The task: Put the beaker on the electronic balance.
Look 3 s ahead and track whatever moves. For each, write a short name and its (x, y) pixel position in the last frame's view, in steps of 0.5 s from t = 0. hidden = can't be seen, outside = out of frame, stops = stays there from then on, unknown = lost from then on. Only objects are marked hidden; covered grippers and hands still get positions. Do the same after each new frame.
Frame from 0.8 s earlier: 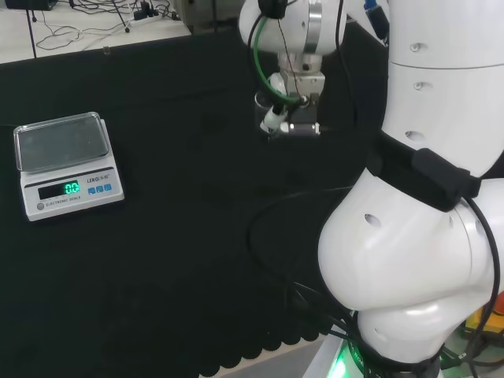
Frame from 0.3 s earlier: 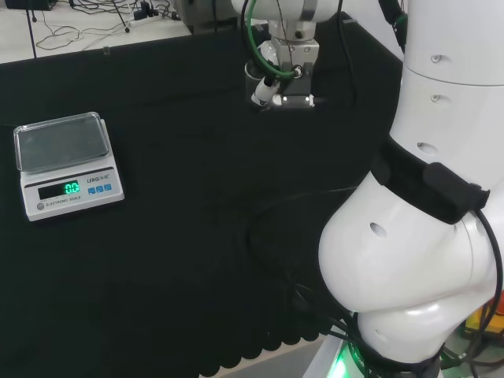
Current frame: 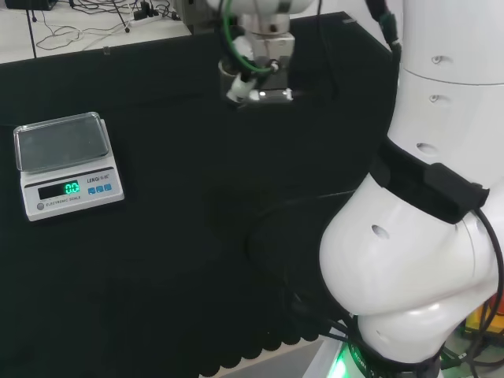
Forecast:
clear glass beaker: (235, 84) (165, 83) (95, 95) (63, 119) (59, 131) (59, 134) (61, 137)
robot's hand: (234, 90) (170, 89) (92, 97) (55, 130) (57, 138) (58, 137) (38, 103)

